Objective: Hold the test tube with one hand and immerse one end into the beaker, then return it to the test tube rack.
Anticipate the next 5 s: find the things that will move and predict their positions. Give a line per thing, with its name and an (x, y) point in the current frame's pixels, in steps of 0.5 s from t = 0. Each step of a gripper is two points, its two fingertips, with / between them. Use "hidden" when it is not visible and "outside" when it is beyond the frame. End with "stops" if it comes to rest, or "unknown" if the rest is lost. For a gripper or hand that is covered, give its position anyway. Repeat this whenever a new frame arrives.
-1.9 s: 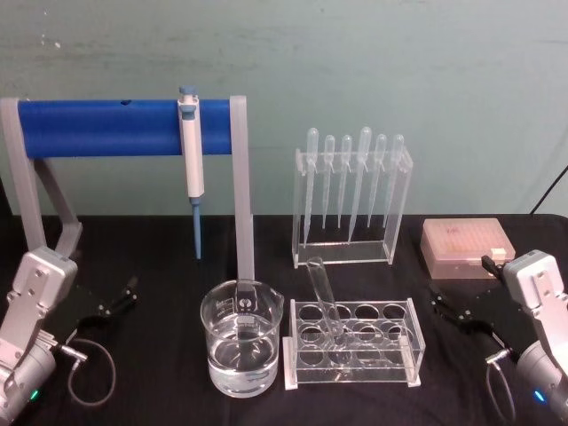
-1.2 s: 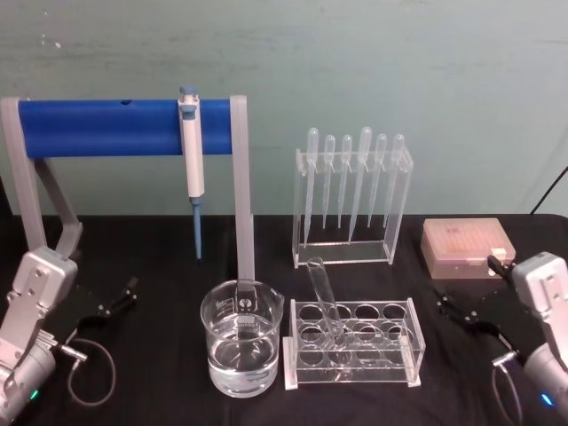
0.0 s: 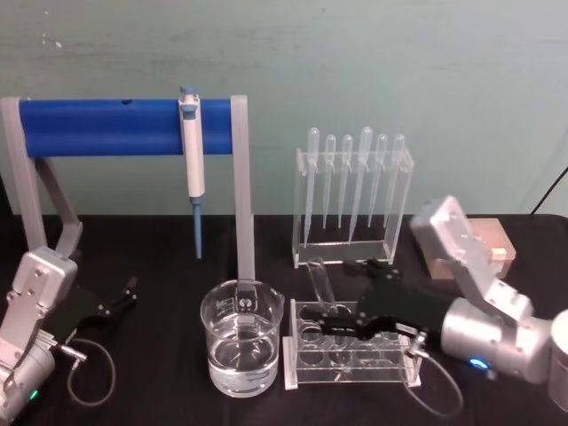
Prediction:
glass test tube: (330, 314) (333, 307) (335, 300) (351, 258) (355, 225) (315, 221) (260, 234) (242, 268) (243, 297) (246, 303) (246, 303)
robot's right gripper: (314, 313)/(347, 268) (299, 303)/(323, 270) (312, 286)/(322, 275) (335, 234)/(346, 225) (343, 196)/(354, 186) (304, 189)/(316, 179) (233, 200)/(245, 189) (225, 238)/(236, 227) (226, 271)/(236, 261) (229, 279)/(239, 269) (228, 279)/(239, 269)

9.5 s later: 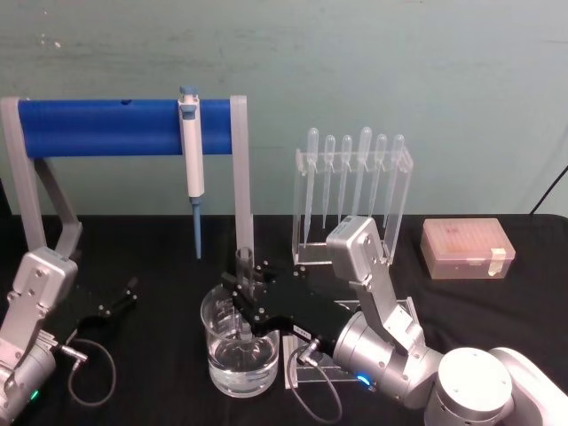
glass test tube: (246, 303) (246, 303) (246, 303) (246, 303) (246, 303) (246, 303) (246, 302) (245, 302) (245, 302) (246, 274) (274, 225)
robot's right gripper: (228, 279)/(239, 269) (228, 279)/(239, 269) (228, 279)/(239, 269) (228, 279)/(239, 269) (228, 279)/(239, 269) (228, 279)/(239, 269) (228, 279)/(239, 269) (228, 279)/(239, 269) (228, 279)/(239, 269) (224, 249)/(236, 238) (252, 188)/(264, 177)

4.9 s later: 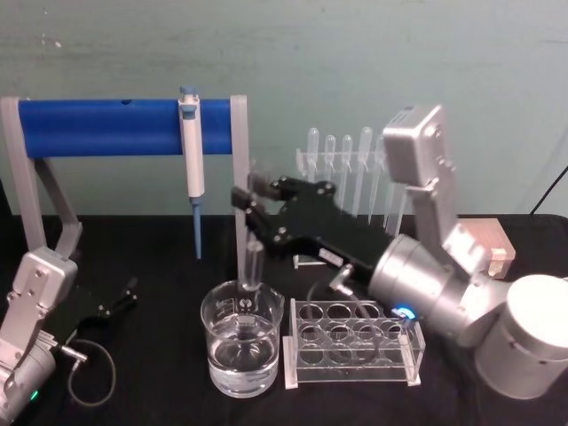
glass test tube: (256, 225) (348, 221) (349, 265) (348, 273) (346, 285) (344, 294) (343, 303) (342, 310) stops
robot's right gripper: (237, 197)/(249, 186) (333, 190)/(345, 180) (335, 239)/(347, 229) (334, 246)/(346, 237) (331, 259)/(342, 250) (330, 278)/(341, 269) (323, 288)/(342, 273) (329, 268)/(373, 236) (422, 232)/(484, 207) (433, 268)/(492, 247) (432, 287)/(490, 267)

